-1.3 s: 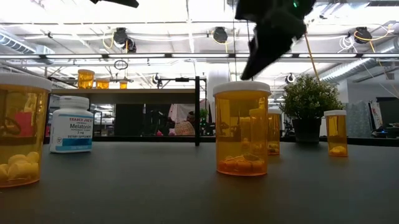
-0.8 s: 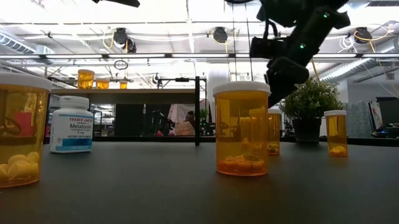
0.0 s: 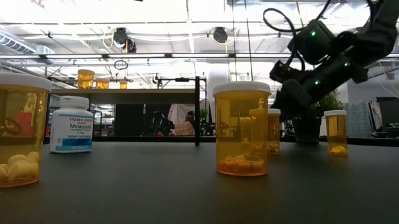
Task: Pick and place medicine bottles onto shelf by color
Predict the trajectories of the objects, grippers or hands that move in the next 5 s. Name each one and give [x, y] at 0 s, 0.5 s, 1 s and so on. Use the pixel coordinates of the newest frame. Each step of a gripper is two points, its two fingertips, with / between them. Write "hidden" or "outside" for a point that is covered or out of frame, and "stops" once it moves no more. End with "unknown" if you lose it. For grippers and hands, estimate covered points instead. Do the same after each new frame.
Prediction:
small amber pill bottle: [246, 133] [246, 133] [246, 133] [246, 133] [244, 112] [240, 65] [226, 50] [219, 53] stops
left gripper: [141, 1]/[143, 0] outside outside outside outside [179, 4]/[181, 0] [193, 21]/[198, 10] [209, 41]/[216, 30] [216, 43]/[223, 33] [221, 46]/[227, 36] [226, 48]/[231, 40]
right gripper: [260, 127]/[256, 123] [255, 133]/[249, 130] [250, 139]/[242, 137] [245, 143]/[238, 142] [240, 123]/[235, 122] [228, 76]/[229, 77] [212, 61]/[215, 65] [204, 64]/[208, 69] stops

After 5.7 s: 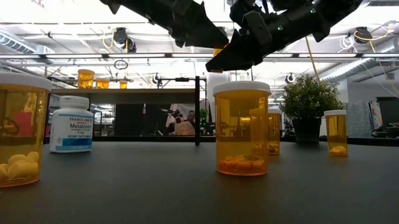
small amber pill bottle: [219, 54] [218, 53] [208, 36] [176, 36] [141, 39] [123, 52] [118, 66] [115, 77] [116, 78] stops
left gripper: [227, 45]/[229, 42] [226, 43]/[228, 40] [214, 26]/[217, 22] [179, 28]/[184, 25] [141, 34]/[148, 32] [122, 47]/[131, 46] [116, 61]/[125, 61] [112, 74]/[122, 75] [112, 76]/[123, 77] [112, 79]/[124, 78] [113, 75]/[125, 74]
right gripper: [205, 65]/[208, 70] [205, 62]/[207, 68] [206, 59]/[211, 67] [221, 38]/[226, 44] [239, 15]/[242, 18] [245, 6]/[249, 10] stops

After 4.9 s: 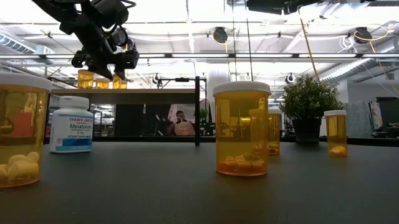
left gripper: [112, 80]/[124, 80] [116, 60]/[127, 58] [119, 41]/[130, 36] [126, 17]/[130, 5] [130, 10]/[132, 7] [142, 9]/[143, 6] [143, 17]/[144, 9] [126, 41]/[128, 27] [100, 69]/[108, 58] [87, 86]/[99, 78] [82, 99]/[97, 94]
right gripper: [246, 4]/[250, 10] [246, 5]/[250, 11] [246, 5]/[250, 12] [244, 8]/[248, 17] [233, 15]/[237, 23] [232, 3]/[233, 12] [231, 4]/[233, 13] stops

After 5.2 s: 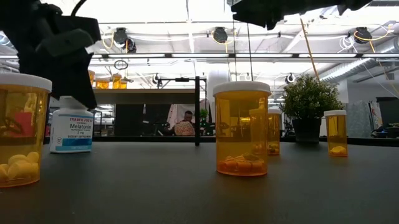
white melatonin bottle: [72, 125] [72, 126] [104, 86] [135, 46] [146, 30] [161, 19] [167, 23] [170, 24] [172, 5] [171, 0] [171, 0]
left gripper: [86, 111]/[97, 108] [82, 119]/[89, 113] [110, 79]/[114, 73] [137, 38]/[138, 33] [145, 20]/[146, 15] [156, 7]/[155, 4] [158, 8]/[157, 2] [154, 14]/[157, 5] [150, 26]/[157, 13] [164, 33]/[175, 23] [168, 31]/[178, 20]
right gripper: [231, 8]/[233, 17] [231, 8]/[233, 17] [216, 8]/[218, 19] [202, 8]/[203, 20] [171, 11]/[173, 28] [159, 14]/[166, 26] [159, 21]/[167, 29] [161, 22]/[168, 29] [164, 3]/[172, 10] [165, 0]/[172, 5] [165, 0]/[172, 2]

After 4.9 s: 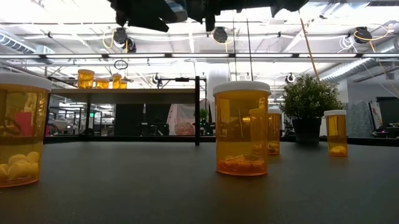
white melatonin bottle: [171, 0] [172, 0] [171, 0] [163, 2] [151, 13] [150, 14] [150, 14] [150, 15] [151, 15] [148, 24] [142, 45]
left gripper: [168, 31]/[177, 21] [175, 21]/[176, 21] [179, 11]/[172, 22] [166, 13]/[162, 23] [152, 32]/[150, 40] [150, 33]/[150, 41] [151, 33]/[150, 40] [152, 32]/[150, 38] [140, 29]/[137, 26] [111, 27]/[112, 16] [100, 29]/[103, 26]
right gripper: [165, 0]/[172, 3] [165, 0]/[172, 1] [165, 0]/[173, 2] [164, 0]/[172, 6] [158, 0]/[162, 7] [157, 0]/[162, 8] [155, 1]/[160, 10] [152, 2]/[159, 12] [153, 3]/[159, 12] [150, 14]/[155, 19] [143, 37]/[147, 41]

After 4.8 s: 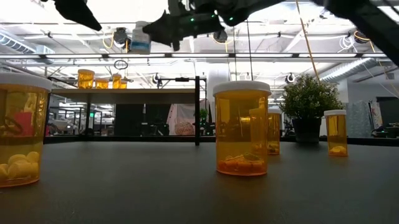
white melatonin bottle: [142, 38] [142, 57] [143, 67] [144, 76] stops
left gripper: [99, 31]/[102, 27] [102, 27]/[105, 24] [102, 27]/[105, 24] [102, 27]/[105, 24] [106, 24]/[108, 18] [111, 19]/[112, 10] [134, 39]/[145, 35] [140, 70]/[152, 69] [148, 79]/[152, 75] [147, 81]/[150, 76] [146, 82]/[149, 78]
right gripper: [142, 29]/[147, 34] [143, 48]/[147, 52] [144, 60]/[147, 63] [144, 72]/[148, 74] [146, 70]/[150, 74] [148, 64]/[153, 70] [176, 35]/[180, 44] [221, 17]/[223, 27] [235, 29]/[236, 39] stops

